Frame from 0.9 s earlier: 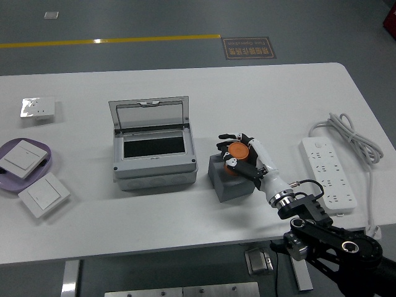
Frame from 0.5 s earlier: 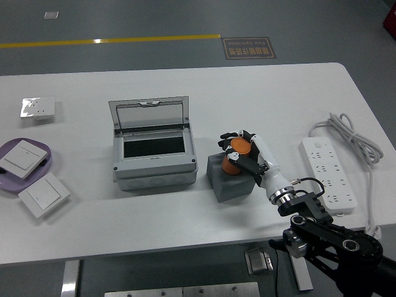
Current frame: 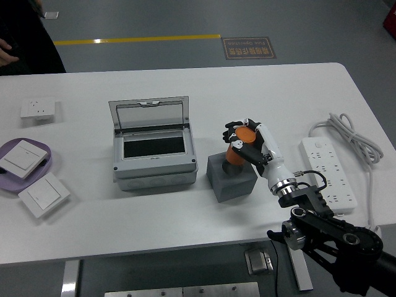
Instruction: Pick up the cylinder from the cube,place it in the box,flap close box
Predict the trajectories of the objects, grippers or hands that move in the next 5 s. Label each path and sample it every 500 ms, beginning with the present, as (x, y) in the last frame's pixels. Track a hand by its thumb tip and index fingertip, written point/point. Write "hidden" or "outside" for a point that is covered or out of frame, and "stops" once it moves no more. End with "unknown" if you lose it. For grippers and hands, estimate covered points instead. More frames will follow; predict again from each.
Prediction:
orange cylinder: (240, 146) (212, 124) (166, 139) (156, 148) (160, 147) (160, 148) (151, 149) (147, 150) stops
gray box with transparent hinged lid: (154, 146) (154, 146) (154, 147) (154, 147) (154, 147) (154, 147) (154, 149) (154, 151) (154, 152) (155, 156) (155, 157)
white and black robot hand: (230, 138)/(225, 126) (195, 118)/(189, 101) (141, 141)/(132, 130) (135, 158)/(128, 142) (140, 155)/(133, 142) (140, 152)/(130, 126) (130, 142)/(124, 111) (139, 108)/(140, 85) (156, 104)/(156, 87) (151, 129)/(143, 111) (160, 135)/(148, 116)
human hand on the left: (11, 48)/(18, 59) (91, 81)/(95, 103) (125, 102)/(114, 130) (129, 101)/(114, 131) (129, 101)/(114, 131) (129, 101)/(114, 131) (129, 103)/(114, 132) (130, 105)/(114, 133) (130, 105)/(114, 133) (128, 108)/(114, 135) outside
human hand on the right: outside (168, 41)/(173, 50) (166, 101)/(193, 122) (173, 100)/(193, 127) (174, 100)/(194, 127) (174, 100)/(194, 126) (175, 102)/(195, 125) (175, 104)/(196, 129) (174, 105)/(196, 130) (176, 107)/(198, 124) (142, 75)/(147, 87)

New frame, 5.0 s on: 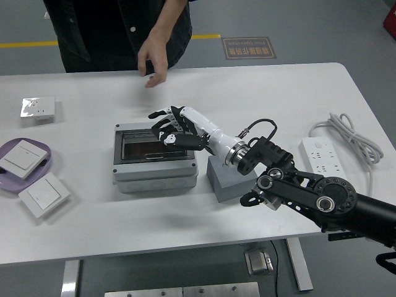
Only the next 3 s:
white and black robot hand: (160, 135)/(148, 116) (218, 97)/(211, 75) (262, 106)/(259, 86) (266, 115)/(267, 94) (273, 113)/(276, 92) (278, 109)/(284, 86) (279, 107)/(285, 84)

